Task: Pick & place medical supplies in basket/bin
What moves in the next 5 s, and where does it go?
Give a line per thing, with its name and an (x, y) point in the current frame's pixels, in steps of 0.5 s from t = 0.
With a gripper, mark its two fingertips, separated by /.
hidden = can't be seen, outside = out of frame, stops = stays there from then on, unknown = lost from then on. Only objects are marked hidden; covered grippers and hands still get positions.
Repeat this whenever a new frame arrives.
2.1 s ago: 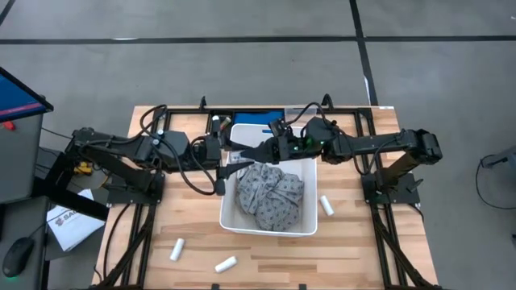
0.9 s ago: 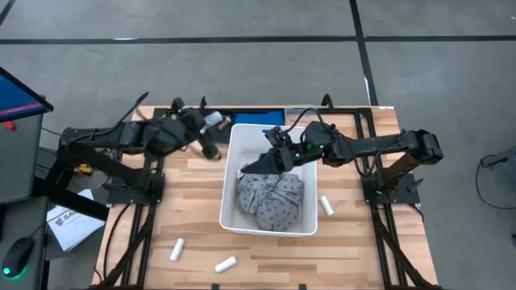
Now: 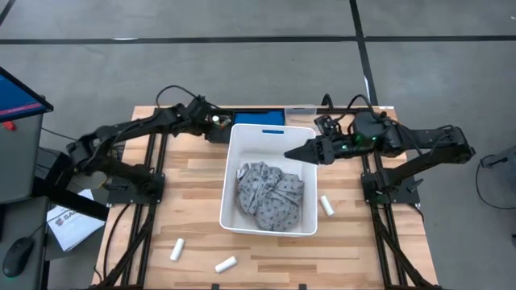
white gauze roll: (177, 249) (177, 249) (177, 249) (177, 249) (177, 249) (177, 249) (177, 249) hidden hidden hidden (180, 209)
robot's left gripper: (208, 128)/(214, 130) (214, 131)/(220, 132) (214, 129)/(222, 132) (214, 119)/(221, 124) (202, 147)/(204, 154) (173, 216)/(176, 222) (164, 235)/(173, 240) (171, 239)/(180, 244) (175, 241)/(183, 246) (174, 235)/(176, 236) (179, 193)/(181, 194)
robot's right gripper: (286, 155)/(285, 155) (288, 154)/(287, 154) (291, 152)/(290, 152) (307, 160)/(309, 157) (326, 186)/(330, 182) (326, 183)/(328, 179) (327, 183)/(329, 178) (327, 183)/(329, 179) (326, 181)/(328, 177) (326, 179)/(328, 175) (325, 175)/(328, 171)

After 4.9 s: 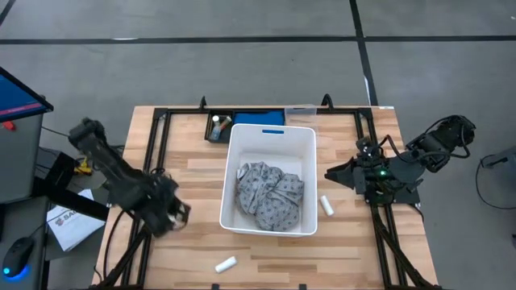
white gauze roll: (177, 218) (196, 174) (215, 129) (263, 111) (277, 108) (277, 107) (277, 107) (302, 88) (304, 99) (305, 110) (306, 121)
robot's left gripper: (177, 204)/(179, 204) (186, 163)/(187, 163) (214, 121)/(214, 121) (270, 99)/(270, 100) (278, 99)/(278, 101) (277, 97)/(277, 99) (274, 95)/(275, 97) (236, 89)/(236, 95) (237, 104)/(239, 109) stops
robot's right gripper: (326, 176)/(328, 172) (325, 168)/(327, 164) (322, 134)/(322, 128) (298, 123)/(297, 118) (290, 120)/(286, 115) (279, 121)/(276, 117) (279, 117)/(278, 116) (299, 98)/(299, 97) (317, 111)/(319, 111) (315, 130)/(316, 130) (306, 129)/(308, 129)

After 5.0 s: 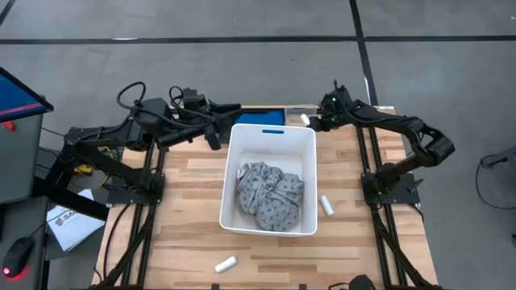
white gauze roll: (306, 121) (302, 121) (298, 121) stops
white gauze roll: (327, 205) (327, 205) (327, 205) (327, 205) (327, 205) (327, 205) (327, 205) (327, 197) (329, 174) (330, 152) (324, 138)
robot's left gripper: (241, 105)/(243, 110) (241, 107)/(244, 112) (241, 107)/(243, 112) (239, 105)/(242, 110) (234, 102)/(237, 108) (235, 104)/(238, 109) (235, 104)/(238, 109) (235, 104)/(238, 109) (232, 102)/(234, 108) stops
robot's right gripper: (306, 129)/(308, 129) (307, 122)/(312, 122) (323, 127)/(328, 127) (340, 160)/(343, 159) (342, 186)/(348, 183) (330, 204)/(338, 200) (329, 210)/(337, 208) (327, 212)/(334, 209) (329, 204)/(330, 204) (330, 165)/(331, 165) (325, 134)/(325, 134)

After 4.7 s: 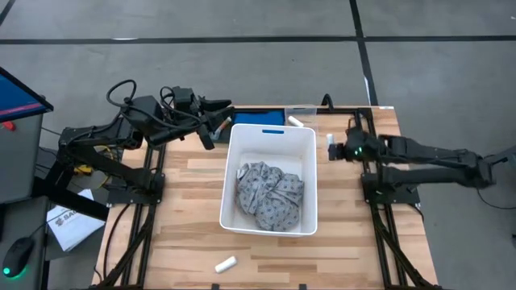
white gauze roll: (331, 143) (320, 134) (309, 124) (303, 119) (301, 116) hidden hidden (314, 136) (314, 136) hidden hidden
robot's left gripper: (231, 101)/(234, 107) (231, 101)/(234, 107) (231, 101)/(234, 106) (231, 101)/(234, 106) (231, 102)/(234, 108) (232, 105)/(235, 111) (232, 104)/(234, 110) (232, 104)/(234, 110) (232, 104)/(234, 110) (233, 110)/(235, 116) (233, 115)/(235, 122)
robot's right gripper: (330, 152)/(331, 152) (318, 131)/(319, 131) (308, 130)/(309, 131) (304, 123)/(305, 124) (297, 123)/(297, 123) (301, 124)/(302, 124) (303, 129)/(307, 129) (306, 125)/(312, 126) (327, 128)/(330, 128) (319, 137)/(319, 137) (310, 138)/(310, 138)

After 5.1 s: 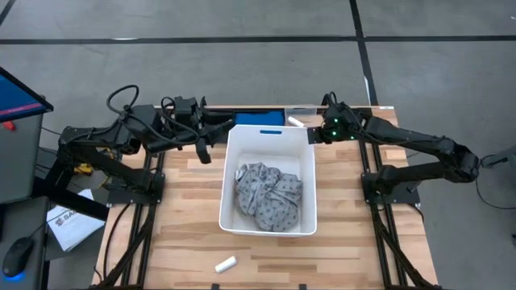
white gauze roll: (226, 264) (226, 264) (226, 264) (226, 264) (226, 264) (226, 264) (226, 264) (216, 262) (192, 259) (214, 206) (274, 119)
robot's left gripper: (233, 116)/(235, 122) (234, 120)/(236, 126) (213, 185)/(213, 193) (180, 248)/(183, 262) (208, 272)/(211, 285) (219, 259)/(223, 272) (215, 262)/(217, 269) (209, 271)/(209, 271) (184, 261)/(184, 261) (206, 212)/(206, 212) (270, 124)/(270, 124)
robot's right gripper: (309, 137)/(309, 137) (308, 133)/(308, 133) (321, 122)/(322, 122) (320, 127)/(320, 127) (322, 124)/(322, 123) (323, 124)/(322, 123) (323, 124)/(322, 123) (324, 123)/(323, 123) (326, 122)/(324, 121) (330, 120)/(327, 117) (327, 120)/(323, 113)

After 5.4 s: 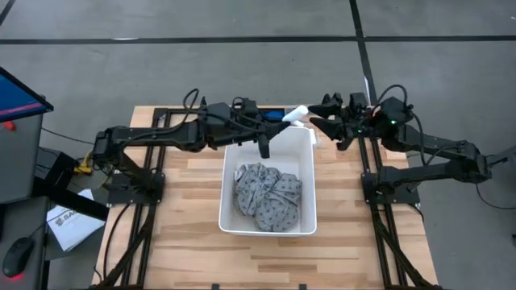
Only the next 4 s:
white gauze roll: (294, 114) (294, 112) (295, 113) (309, 100) (319, 101) hidden hidden hidden (303, 118)
robot's left gripper: (289, 122)/(289, 122) (288, 119)/(288, 120) (288, 121)/(289, 122) (277, 156)/(276, 162) (211, 175)/(212, 180) (197, 192)/(201, 196) (203, 210)/(206, 214) (206, 212)/(210, 215) (208, 212)/(211, 216)
robot's right gripper: (311, 119)/(309, 109) (292, 118)/(290, 107) (292, 110)/(292, 107) (307, 95)/(307, 94) (316, 97)/(317, 97) (316, 106)/(317, 106) (309, 116)/(311, 116) (305, 121)/(308, 121) (305, 114)/(312, 113)

